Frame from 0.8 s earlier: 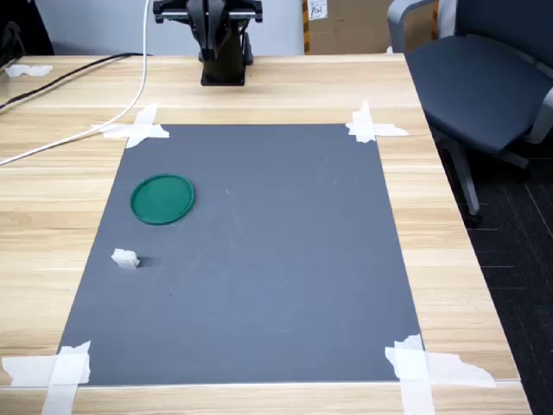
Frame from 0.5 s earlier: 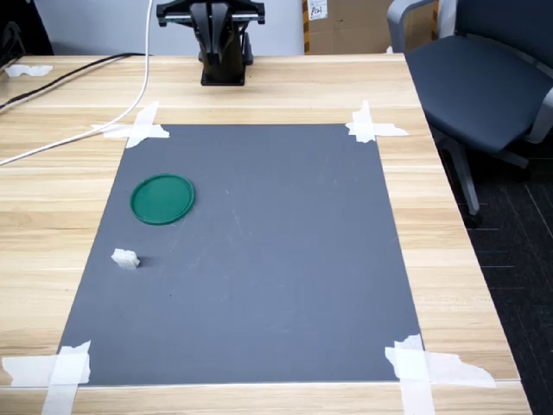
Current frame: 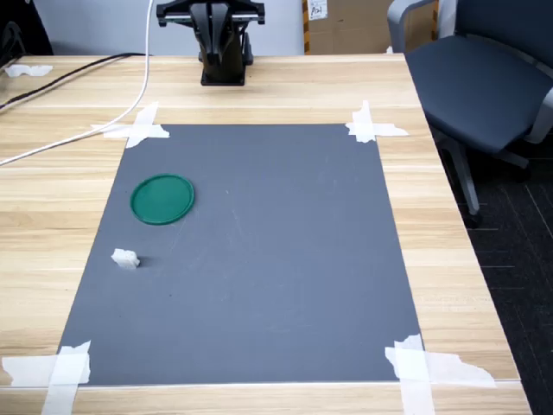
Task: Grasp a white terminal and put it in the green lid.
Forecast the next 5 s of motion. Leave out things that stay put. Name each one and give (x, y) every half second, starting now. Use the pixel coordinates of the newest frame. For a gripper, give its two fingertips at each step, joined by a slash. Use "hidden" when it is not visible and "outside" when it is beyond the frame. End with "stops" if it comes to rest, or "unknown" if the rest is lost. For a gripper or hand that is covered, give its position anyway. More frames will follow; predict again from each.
gripper: (217, 62)/(217, 62) (212, 67)/(212, 67) (236, 79)/(236, 79) (204, 93)/(201, 93) (178, 106)/(142, 119) (94, 146)/(46, 163) (71, 190)/(24, 214) (124, 208)/(85, 236) (130, 213)/(95, 242) (131, 231)/(99, 261) (146, 241)/(115, 271)

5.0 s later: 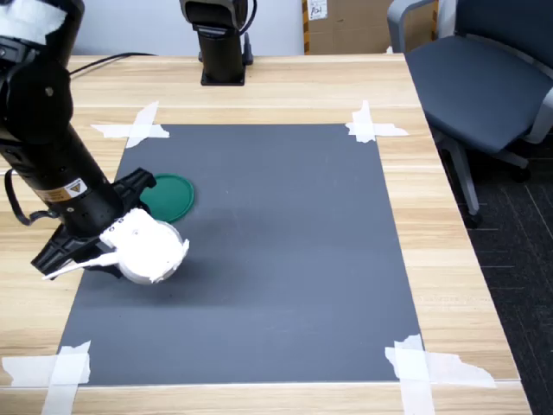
white terminal block: hidden hidden hidden hidden (155, 172) (155, 181) stops
gripper: (146, 241)/(115, 271) (130, 253)/(118, 263) (118, 245)/(110, 251) (117, 197)/(108, 204) (152, 168)/(145, 174) (155, 174)/(146, 181) (175, 170)/(148, 191) (171, 143)/(162, 146) (151, 2)/(150, 2) outside (194, 22)/(194, 22)

